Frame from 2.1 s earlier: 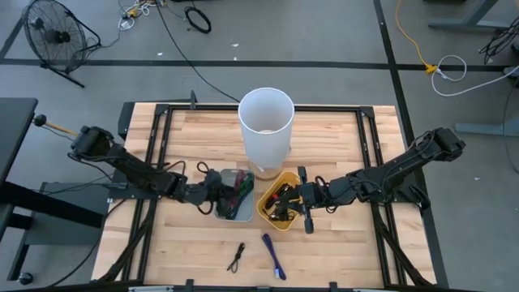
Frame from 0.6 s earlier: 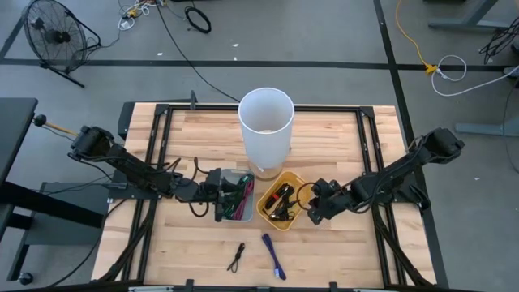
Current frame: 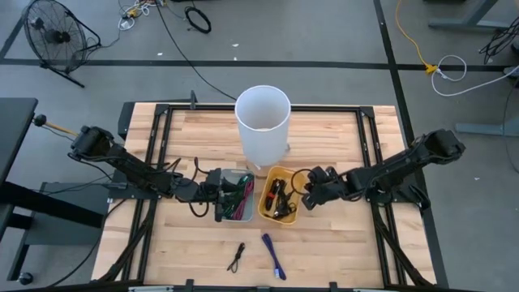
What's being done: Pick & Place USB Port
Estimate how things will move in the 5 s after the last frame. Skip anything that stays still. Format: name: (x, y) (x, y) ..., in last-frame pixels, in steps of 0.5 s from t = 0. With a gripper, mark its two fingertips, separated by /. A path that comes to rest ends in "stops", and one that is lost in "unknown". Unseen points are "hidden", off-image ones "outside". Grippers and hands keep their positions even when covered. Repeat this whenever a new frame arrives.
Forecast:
black USB cable: (236, 258) (236, 258) (236, 258) (236, 258) (236, 258) (236, 258) (236, 258) (236, 258) (238, 260) (243, 259) (251, 239)
robot's left gripper: (245, 189)/(245, 198) (244, 189)/(245, 198) (239, 218)/(237, 227) (234, 237)/(235, 246) (231, 247)/(233, 256) (231, 256)/(234, 264) (231, 257)/(234, 265) (232, 260)/(235, 268) (234, 263)/(234, 263) (234, 262)/(234, 262) (248, 235)/(248, 236)

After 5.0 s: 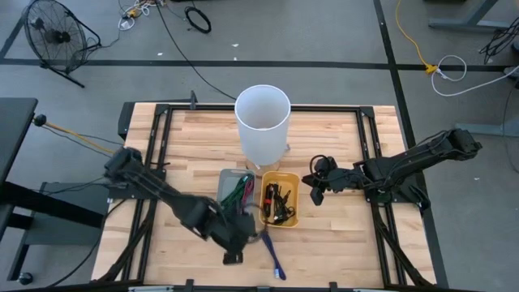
black USB cable: (251, 239) (258, 202) (272, 198) (275, 196) (278, 195) stops
robot's left gripper: (248, 235)/(248, 236) (252, 201)/(252, 201) (268, 198)/(268, 198) (275, 199)/(275, 199) (276, 197)/(276, 197) (275, 197)/(275, 197) (272, 189)/(272, 191) (267, 184)/(267, 186) (256, 185)/(256, 187) (249, 193)/(249, 195) (249, 192)/(249, 194)
robot's right gripper: (302, 180)/(303, 178) (292, 187)/(292, 184) (296, 204)/(295, 201) (291, 203)/(290, 194) (285, 206)/(283, 191) (274, 196)/(274, 194) (277, 188)/(277, 187) (279, 184)/(279, 183) (283, 186)/(283, 184) (277, 194)/(278, 193) (275, 199)/(276, 189)

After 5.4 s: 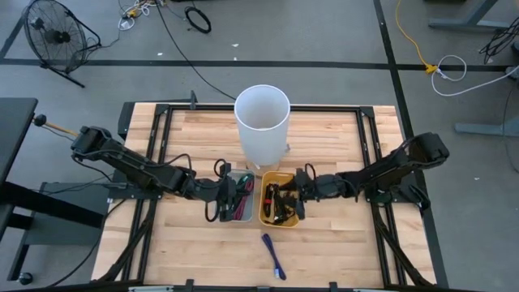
blue bundled cable: (273, 256) (273, 256) (273, 256) (273, 256) (273, 256) (272, 255) (269, 259) (271, 249) (278, 229) (280, 199) (272, 188)
robot's left gripper: (249, 193)/(249, 194) (249, 193)/(249, 195) (249, 193)/(249, 195) (248, 193)/(248, 195) (248, 193)/(248, 195) (248, 193)/(248, 195) (248, 193)/(248, 195) (248, 193)/(248, 195) (250, 193)/(250, 195) (260, 196)/(259, 198) (261, 188)/(260, 195)
robot's right gripper: (275, 198)/(276, 188) (284, 195)/(283, 186) (289, 249)/(289, 240) (283, 263)/(286, 255) (279, 262)/(282, 254) (275, 261)/(278, 253) (271, 268)/(273, 260) (272, 267)/(272, 267) (282, 238)/(282, 238) (288, 188)/(288, 188) (279, 191)/(279, 191)

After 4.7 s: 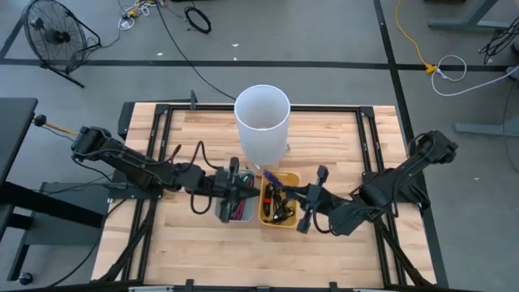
blue bundled cable: (280, 187) (268, 189) (259, 187) (256, 184) (245, 185) (233, 189) (228, 190) (227, 188) (228, 186) (230, 185) (233, 185)
robot's left gripper: (260, 192)/(260, 194) (261, 185)/(259, 196) (261, 183)/(260, 195) (261, 185)/(261, 187) (253, 178)/(253, 179) (238, 191)/(239, 192) (232, 191)/(232, 192) (229, 184)/(232, 189) (232, 168)/(236, 176) (238, 168)/(242, 177) (240, 168)/(243, 176)
robot's right gripper: (285, 188)/(285, 188) (277, 190)/(277, 190) (262, 191)/(262, 191) (259, 194)/(260, 192) (269, 195)/(269, 190) (272, 193)/(273, 188) stops

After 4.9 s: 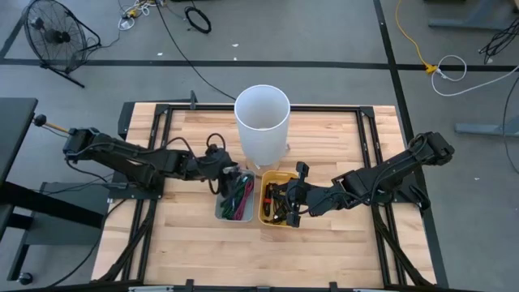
robot's left gripper: (238, 165)/(242, 173) (233, 156)/(238, 164) (226, 141)/(231, 150) (212, 147)/(215, 157) (211, 156)/(213, 166) (212, 159)/(212, 169) (212, 158)/(213, 168) (209, 156)/(210, 166) (194, 147)/(194, 157) (186, 143)/(186, 153) (186, 143)/(186, 153)
robot's right gripper: (272, 193)/(273, 188) (275, 187)/(276, 182) (301, 169)/(303, 164) (326, 162)/(327, 158) (337, 162)/(337, 158) (333, 180)/(332, 176) (331, 184)/(330, 179) (331, 183)/(330, 179) (330, 179)/(329, 175) (328, 164)/(328, 160) (329, 155)/(330, 151)

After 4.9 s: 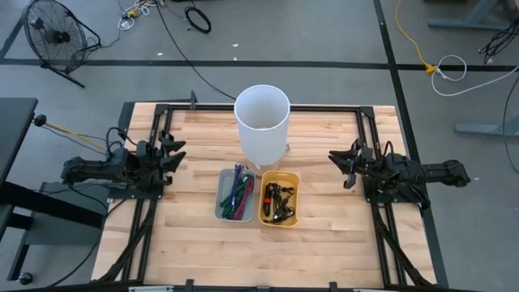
robot's left gripper: (186, 143)/(186, 153) (186, 141)/(186, 151) (186, 140)/(187, 150) (184, 133)/(186, 142) (184, 130)/(186, 140) (187, 136)/(188, 145) stops
robot's right gripper: (328, 156)/(329, 153) (329, 153)/(330, 150) (329, 153)/(330, 149) (324, 177)/(324, 172) stops

